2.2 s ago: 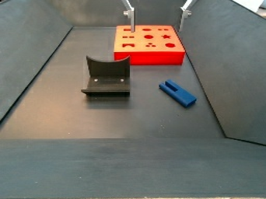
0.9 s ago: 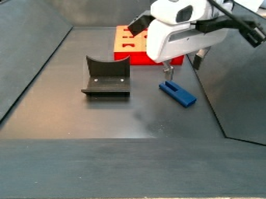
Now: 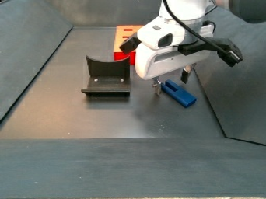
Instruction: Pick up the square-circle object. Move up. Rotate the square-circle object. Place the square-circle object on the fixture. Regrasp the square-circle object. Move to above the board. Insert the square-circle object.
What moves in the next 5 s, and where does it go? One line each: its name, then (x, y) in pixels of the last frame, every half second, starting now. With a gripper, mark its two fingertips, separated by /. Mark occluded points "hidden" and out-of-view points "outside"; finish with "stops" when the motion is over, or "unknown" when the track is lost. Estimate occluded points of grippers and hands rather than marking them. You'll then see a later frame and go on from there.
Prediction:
blue two-pronged square-circle piece: (178, 93) (179, 93) (179, 92) (179, 92) (181, 78) (182, 70) (179, 71) (173, 72) (167, 71) (162, 69) (160, 67)
gripper: (159, 92)/(182, 82) (166, 90)/(176, 86) (165, 89)/(175, 84) (165, 88)/(175, 84) (167, 76)/(177, 72) (164, 67)/(177, 63) (163, 65)/(178, 63) (163, 63)/(178, 64) (163, 62)/(178, 66) (164, 61)/(177, 67) (166, 60)/(175, 68)

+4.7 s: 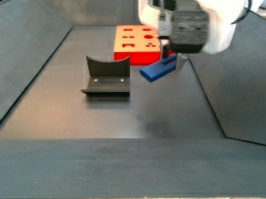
blue two-pronged square-circle piece: (160, 68) (160, 66) (159, 63) (160, 61) (162, 60) (166, 58) (169, 57) (170, 61) (168, 73) (166, 84) (165, 87)
gripper: (165, 60)/(176, 67) (167, 60)/(174, 68) (170, 60)/(172, 68) (172, 60)/(169, 68) (175, 61)/(166, 67) (177, 62)/(164, 66) (178, 63)/(163, 64) (178, 65)/(163, 66) (175, 81)/(161, 82) (173, 91)/(160, 92) (180, 89)/(150, 90)

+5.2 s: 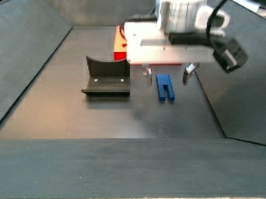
gripper: (182, 83)/(151, 84) (186, 68)/(153, 68) (186, 63)/(155, 68) (182, 61)/(159, 72) (177, 59)/(164, 74) (171, 58)/(170, 76) (166, 58)/(176, 76) (161, 58)/(182, 75) (157, 60)/(186, 73) (154, 63)/(188, 70) (154, 66)/(188, 67)

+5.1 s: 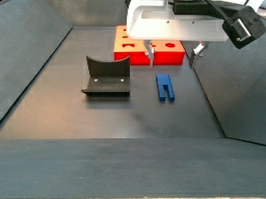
blue two-pronged square-circle piece: (165, 87) (165, 87) (165, 87) (166, 84) (167, 77) (170, 61) (173, 44) (172, 25) (159, 14) (147, 3) (134, 11)
gripper: (154, 66)/(188, 67) (154, 73)/(187, 73) (153, 86)/(183, 86) (157, 94)/(175, 94) (160, 84)/(174, 85) (161, 70)/(176, 71) (164, 52)/(181, 52) (168, 31)/(186, 32) (152, 12)/(171, 13) (137, 5)/(156, 6) (122, 6)/(141, 7)

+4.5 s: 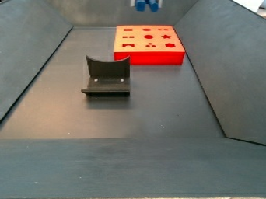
blue two-pronged square-circle piece: (147, 3) (134, 11) (122, 16) (112, 16) (107, 27) (109, 51) hidden hidden (108, 72) stops
gripper: (137, 5)/(156, 6) (122, 6)/(141, 7) (113, 26)/(130, 26) (104, 25)/(121, 25) (99, 35)/(115, 34) (102, 59)/(116, 58) (102, 78)/(115, 78) (92, 80)/(121, 79) (88, 62)/(120, 61) (84, 40)/(119, 39) (87, 7)/(121, 5)

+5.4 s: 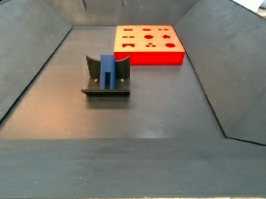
blue two-pronged square-circle piece: (108, 72) (108, 72) (108, 72) (108, 72) (108, 72) (108, 72) (108, 72) (108, 72) (120, 60) (138, 43) (157, 22)
gripper: (87, 8)/(121, 5) (87, 9)/(122, 5) (87, 8)/(123, 5) (87, 6)/(124, 5) (86, 5)/(124, 3) (91, 27)/(126, 24) (94, 51)/(126, 48) (95, 67)/(125, 64) (111, 64)/(124, 63) (129, 43)/(144, 42) (152, 17)/(169, 16)

